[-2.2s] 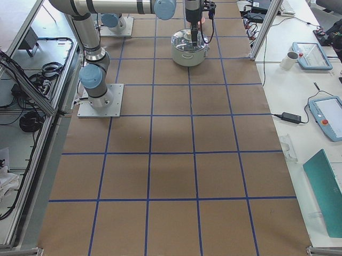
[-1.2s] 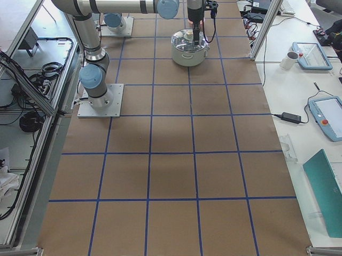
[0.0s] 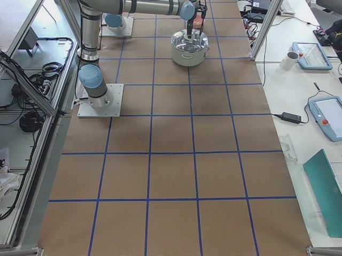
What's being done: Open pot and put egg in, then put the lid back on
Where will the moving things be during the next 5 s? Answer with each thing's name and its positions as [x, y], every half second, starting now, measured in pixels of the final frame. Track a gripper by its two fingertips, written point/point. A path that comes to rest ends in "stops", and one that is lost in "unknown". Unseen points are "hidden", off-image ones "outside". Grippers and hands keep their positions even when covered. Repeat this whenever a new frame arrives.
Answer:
glass pot lid: [189, 39] [189, 39] [189, 39] [189, 38] [187, 35] [185, 33] stops
robot's left gripper: [194, 4]/[194, 10] [197, 8]/[197, 14] [198, 13]/[198, 18] [198, 16]/[198, 22] [198, 18]/[198, 23] [197, 20]/[197, 25] [196, 21]/[196, 26] [196, 23]/[196, 26] [196, 21]/[196, 24] [195, 9]/[196, 12] [194, 6]/[195, 9]
robot's right gripper: [191, 29]/[190, 38] [191, 32]/[190, 40] [191, 34]/[190, 39] [192, 31]/[191, 36] [188, 23]/[187, 27] [187, 24]/[186, 29] stops

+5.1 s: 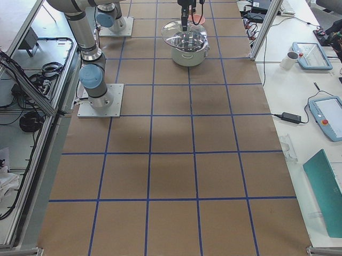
glass pot lid: [184, 34] [184, 34] [184, 34] [184, 34] [185, 34] [186, 33] [187, 33] [188, 33] [188, 36] [189, 37] [189, 38]
brown egg: hidden hidden [192, 35] [198, 45] hidden hidden hidden hidden hidden hidden hidden
robot's left gripper: [194, 7]/[194, 10] [191, 22]/[191, 25] [190, 32]/[191, 35] [192, 28]/[192, 34] [191, 10]/[191, 17] outside/[182, 2] outside outside/[175, 1] outside/[175, 0] stops
robot's right gripper: [186, 25]/[185, 30] [186, 25]/[185, 30] [186, 25]/[185, 30] [186, 25]/[185, 30] [186, 25]/[186, 30] [188, 25]/[188, 30] [188, 24]/[187, 29] [190, 28]/[189, 32] [190, 31]/[189, 35] stops

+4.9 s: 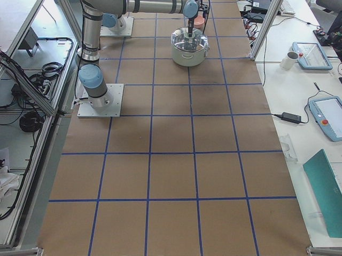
robot's right gripper: [191, 33]/[190, 37] [191, 33]/[191, 38] [192, 33]/[191, 37] [192, 33]/[191, 38] [192, 32]/[191, 38] [192, 27]/[191, 35] [188, 19]/[187, 28] [189, 21]/[188, 30] stops

